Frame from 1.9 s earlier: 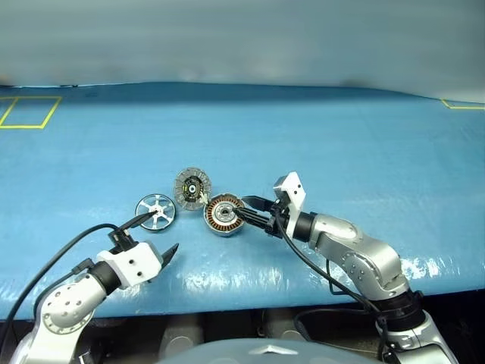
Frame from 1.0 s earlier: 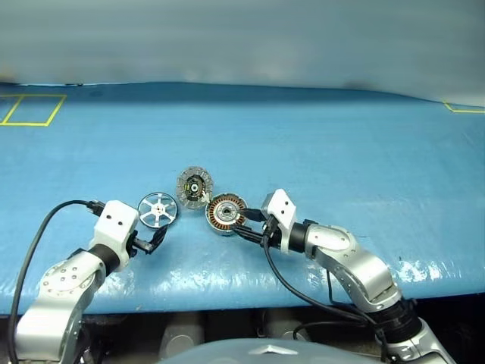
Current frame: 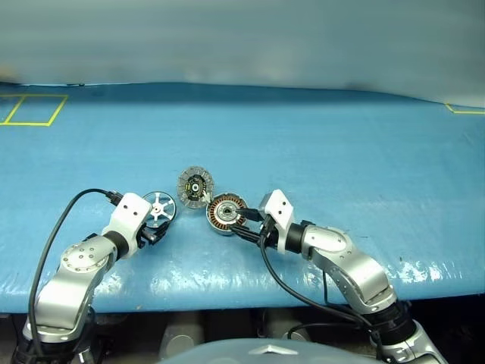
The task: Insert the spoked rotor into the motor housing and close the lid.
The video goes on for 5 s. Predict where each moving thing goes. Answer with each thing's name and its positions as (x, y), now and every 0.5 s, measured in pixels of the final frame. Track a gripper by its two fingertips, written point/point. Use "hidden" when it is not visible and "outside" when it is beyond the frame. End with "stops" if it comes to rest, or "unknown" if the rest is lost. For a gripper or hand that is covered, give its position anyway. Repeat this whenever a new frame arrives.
spoked rotor: (157, 210) (151, 211) (147, 212) (146, 211) (140, 207) (139, 206) (139, 206) (138, 208) (140, 208) (142, 206) (133, 198)
left gripper: (149, 210)/(170, 221) (146, 213)/(160, 221) (143, 214)/(153, 221) (139, 213)/(149, 219) (124, 205)/(129, 207) (125, 206)/(134, 209) (129, 205)/(144, 209) (126, 209)/(143, 211) (131, 209)/(150, 213) (133, 206)/(149, 210) (125, 200)/(141, 202)

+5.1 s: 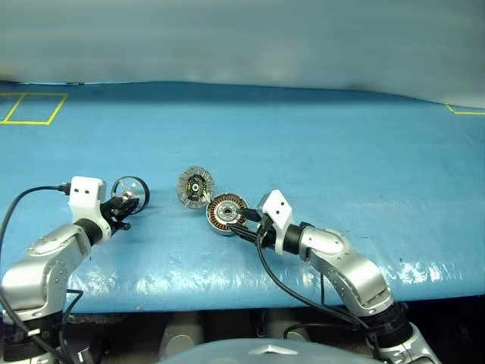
spoked rotor: (130, 196) (152, 163) (219, 177) (230, 195) (232, 201) (231, 204) (228, 206) (224, 208) stops
left gripper: (123, 198)/(139, 199) (145, 163)/(160, 170) (211, 175)/(225, 185) (223, 194)/(236, 203) (225, 199)/(236, 209) (225, 202)/(235, 212) (222, 205)/(232, 214) (219, 207)/(229, 217) (218, 207)/(228, 218) (218, 203)/(232, 216) (219, 194)/(241, 210)
right gripper: (227, 224)/(235, 211) (242, 210)/(252, 199) (247, 215)/(256, 202) (247, 215)/(257, 203) (255, 218)/(265, 207) (261, 220)/(271, 210) (260, 221)/(270, 211) stops

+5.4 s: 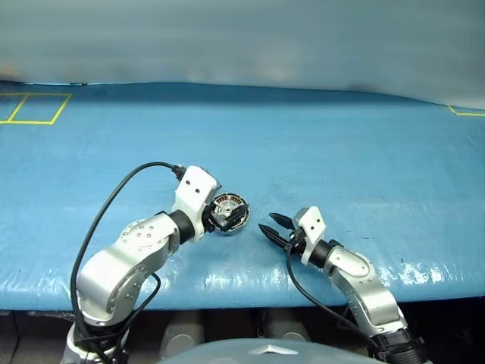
round metal motor lid: hidden (196, 187) (196, 187) (197, 187) (202, 186) (221, 191) (230, 205) (230, 209) stops
left gripper: (221, 187)/(248, 205) (171, 159)/(176, 160) (140, 199)/(143, 199) (167, 182)/(169, 184) (192, 167)/(195, 168) (230, 174)/(233, 176) (238, 185)/(241, 187) (237, 186)/(239, 188) (224, 184)/(226, 186) (186, 208)/(189, 209) (187, 209)/(189, 211)
right gripper: (258, 224)/(268, 214) (257, 221)/(268, 212) (252, 222)/(263, 211) (257, 217)/(259, 215) (261, 219)/(263, 217) (261, 218)/(263, 215) (261, 217)/(264, 215) (261, 216)/(264, 213) (260, 212)/(264, 207) (242, 209)/(252, 185) (232, 220)/(239, 189)

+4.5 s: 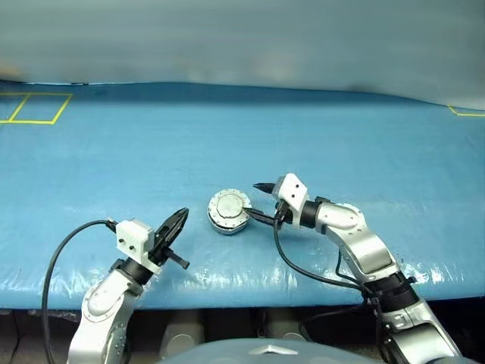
round metal motor lid: (230, 209) (228, 209) (228, 209) (225, 215) (224, 215) (225, 214) (225, 212) (224, 213) (222, 214) stops
round motor housing: (229, 214) (227, 214) (227, 214) (225, 219) (224, 220) stops
left gripper: (186, 208)/(189, 209) (187, 209)/(189, 211) (183, 228)/(186, 230) (191, 229)/(194, 231) (194, 227)/(197, 229) (192, 228)/(195, 230) (191, 228)/(194, 230) (192, 228)/(195, 229) stops
right gripper: (242, 209)/(252, 185) (232, 220)/(239, 189) (222, 224)/(229, 193) (224, 208)/(226, 198) (221, 215)/(225, 197) (221, 226)/(226, 195) (220, 223)/(224, 196) (219, 223)/(224, 196) (216, 224)/(223, 198) (214, 225)/(223, 199) (213, 226)/(223, 200)

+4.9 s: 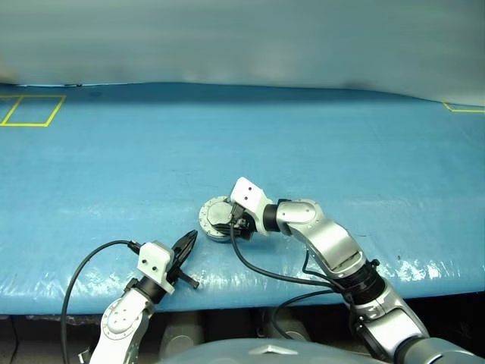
round metal motor lid: (221, 216) (220, 217) (220, 217) (220, 217) (219, 217) (218, 217) (218, 218) (223, 219) (223, 220) (220, 223) (216, 225)
left gripper: (195, 230)/(198, 231) (195, 230)/(198, 231) (195, 230)/(198, 232) (192, 227)/(195, 229) (160, 190)/(162, 191) (189, 199)/(191, 200) (206, 206)/(208, 209) (210, 208)/(212, 210) (210, 209)/(211, 211) (208, 209)/(210, 211) (205, 205)/(207, 208)
right gripper: (213, 226)/(224, 200) (211, 227)/(223, 201) (211, 228)/(223, 202) (211, 228)/(222, 202) (210, 228)/(222, 202) (209, 228)/(221, 202) (209, 228)/(221, 202) (217, 234)/(231, 208) (221, 222)/(230, 223) (227, 223)/(232, 233) (228, 227)/(233, 236)

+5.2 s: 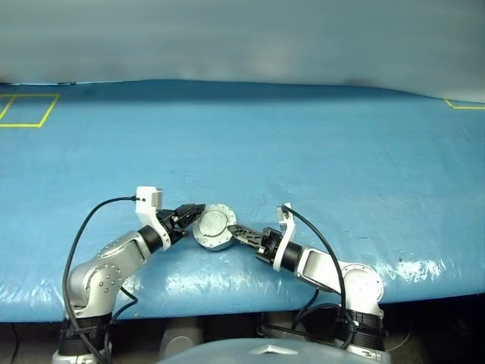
round metal motor lid: (214, 225) (214, 192) (196, 180) (186, 194) (172, 188) (170, 165) (171, 161) (169, 170) stops
round motor housing: (216, 229) (216, 195) (197, 184) (187, 197) (174, 191) (171, 169) (172, 165) (170, 174) stops
left gripper: (204, 203)/(205, 206) (176, 192)/(178, 195) (177, 182)/(180, 200) (190, 182)/(189, 200) (181, 175)/(181, 191) (178, 155)/(178, 169) (180, 153)/(179, 167) (179, 171)/(176, 185) (172, 207)/(171, 216) (147, 202)/(180, 209) (155, 197)/(187, 205)
right gripper: (227, 227)/(232, 236) (229, 193)/(234, 203) (211, 181)/(217, 192) (202, 193)/(209, 203) (213, 203)/(231, 201) (224, 209)/(249, 194) (224, 212)/(250, 196) (223, 216)/(249, 200) (224, 214)/(249, 199) (229, 206)/(255, 190) (230, 203)/(257, 187)

